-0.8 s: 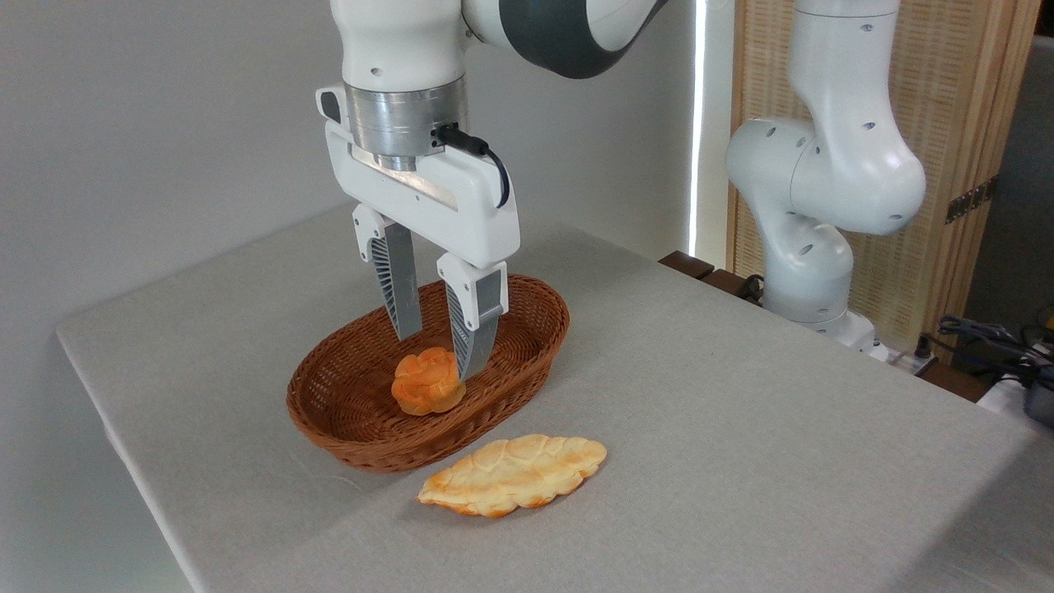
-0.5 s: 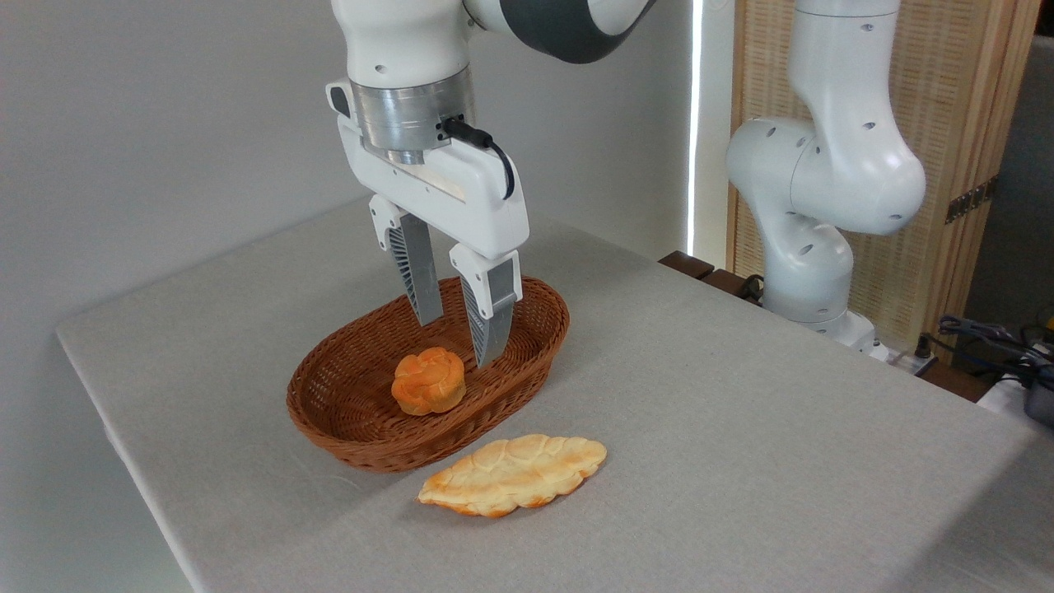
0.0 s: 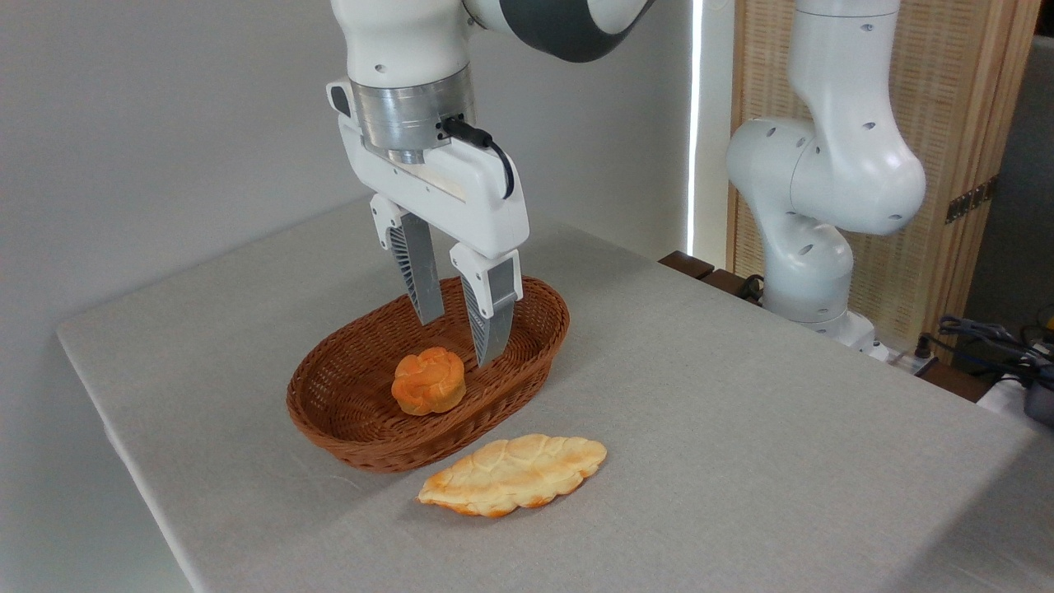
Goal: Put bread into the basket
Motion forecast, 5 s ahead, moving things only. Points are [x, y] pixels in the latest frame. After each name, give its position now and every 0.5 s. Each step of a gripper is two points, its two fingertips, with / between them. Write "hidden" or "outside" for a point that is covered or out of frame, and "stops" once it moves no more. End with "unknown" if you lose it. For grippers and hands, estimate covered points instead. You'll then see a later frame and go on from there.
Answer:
long golden croissant: [512, 474] [512, 474] [512, 474] [512, 474] [511, 472] [509, 471] [508, 474] [506, 478] [499, 469] [431, 406] [418, 353]
robot gripper: [430, 321]/[489, 364] [441, 325]/[494, 371] [463, 341]/[508, 391] [518, 400]/[549, 456] [531, 437]/[554, 497] [529, 448]/[550, 509] [528, 453]/[545, 504] [529, 460]/[542, 493] [523, 450]/[536, 482] [461, 386]/[475, 415] [441, 340]/[454, 362]

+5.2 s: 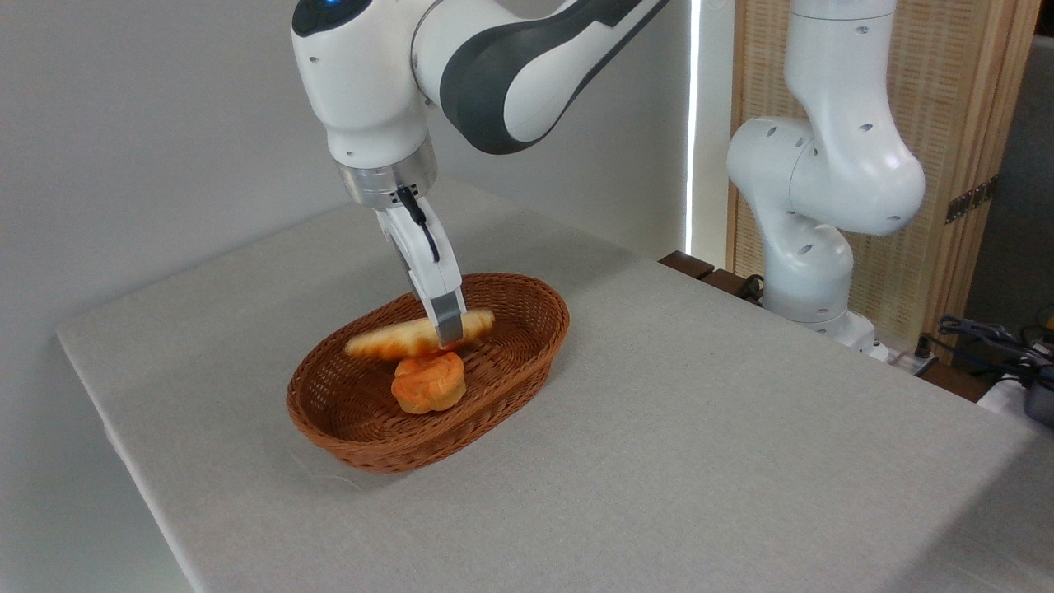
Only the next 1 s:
robot gripper: [438, 324]/[451, 344] [403, 296]/[430, 336] [403, 310]/[443, 361]

